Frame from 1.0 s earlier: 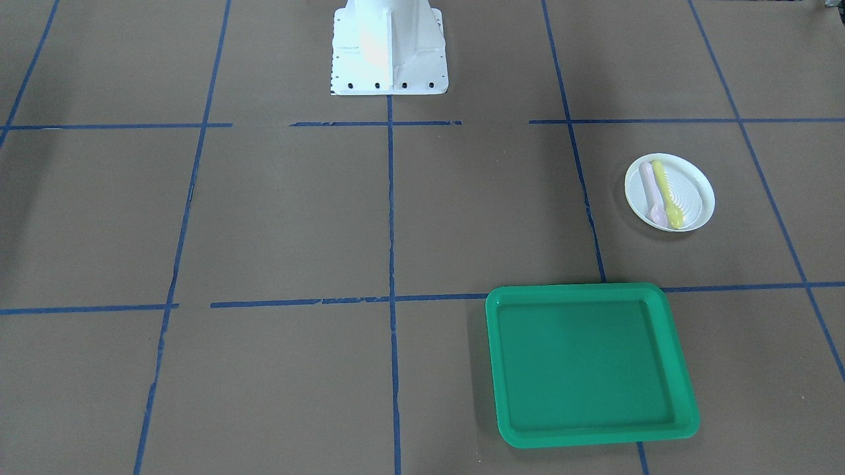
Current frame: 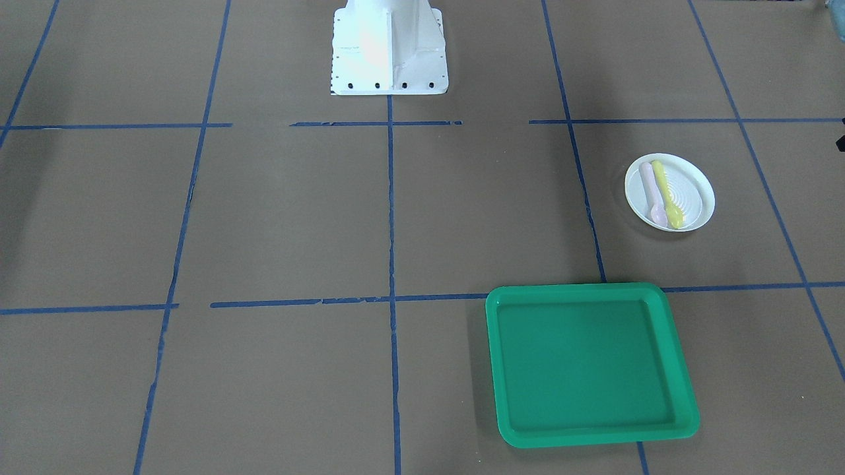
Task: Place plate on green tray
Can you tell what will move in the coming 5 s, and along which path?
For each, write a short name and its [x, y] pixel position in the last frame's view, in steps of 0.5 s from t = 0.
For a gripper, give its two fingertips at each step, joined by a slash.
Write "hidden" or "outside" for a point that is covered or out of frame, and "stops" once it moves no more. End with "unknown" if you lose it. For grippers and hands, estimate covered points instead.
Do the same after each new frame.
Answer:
white round plate: [669, 193] [669, 193] [669, 193] [669, 193] [668, 193] [635, 209] [595, 229] [568, 277] [556, 321] [562, 335] [566, 350]
pink plastic spoon: [652, 194] [652, 194] [652, 194] [651, 194] [650, 194] [618, 213] [580, 236] [553, 285] [539, 328] [545, 342] [550, 356]
yellow plastic spoon: [668, 195] [668, 195] [668, 195] [668, 195] [667, 195] [635, 212] [596, 233] [570, 282] [555, 326] [561, 340] [566, 354]
black robot gripper: outside outside [694, 187]/[731, 186] [691, 186]/[718, 186] [696, 186]/[703, 189] [665, 195]/[669, 200] [626, 206]/[630, 211] [604, 254]/[608, 260] [591, 300]/[595, 306] [599, 314]/[603, 320] [608, 328]/[612, 334]

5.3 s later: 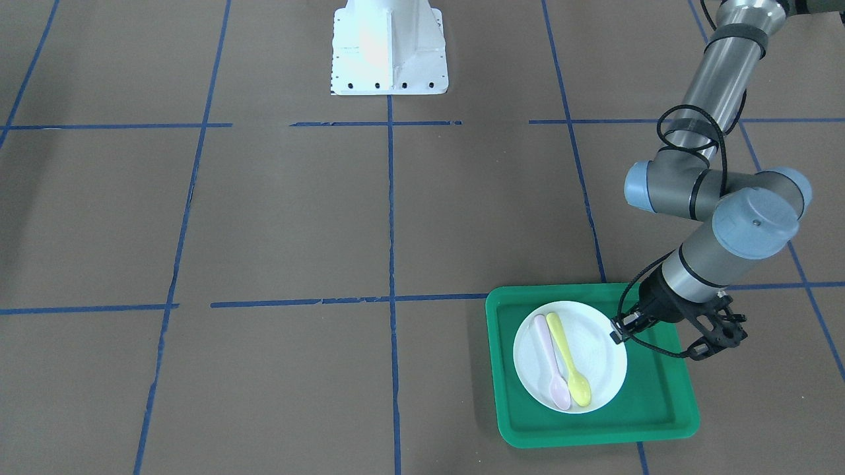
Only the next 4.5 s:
black robot gripper: [613, 335]/[617, 342] [638, 321]/[671, 322] [655, 311]/[708, 309] outside outside outside outside outside outside outside

